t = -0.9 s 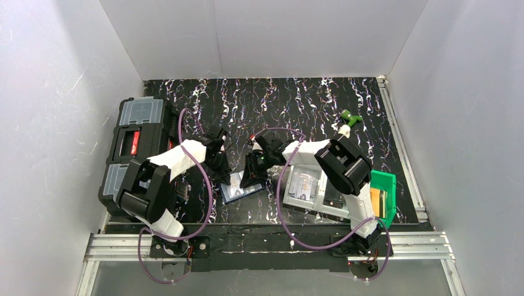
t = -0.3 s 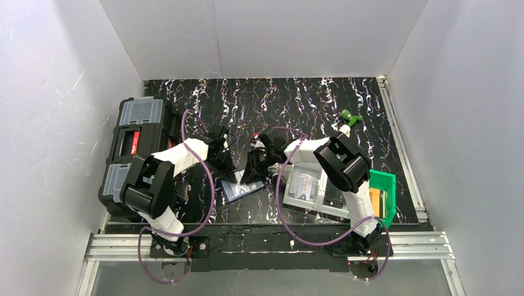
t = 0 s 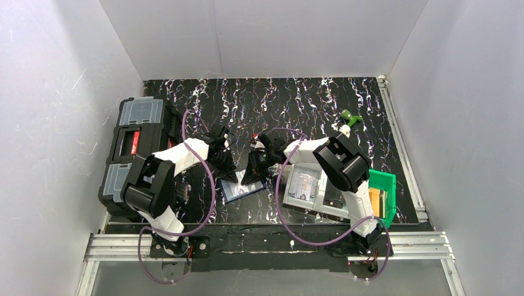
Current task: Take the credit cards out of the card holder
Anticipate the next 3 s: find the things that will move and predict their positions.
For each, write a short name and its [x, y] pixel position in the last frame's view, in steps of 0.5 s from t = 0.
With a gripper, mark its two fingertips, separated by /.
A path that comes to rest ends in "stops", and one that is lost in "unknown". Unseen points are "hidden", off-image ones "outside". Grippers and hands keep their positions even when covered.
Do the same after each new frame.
left gripper: [235, 182]/[237, 181] [226, 182]/[228, 181] [224, 184]/[227, 183] stops

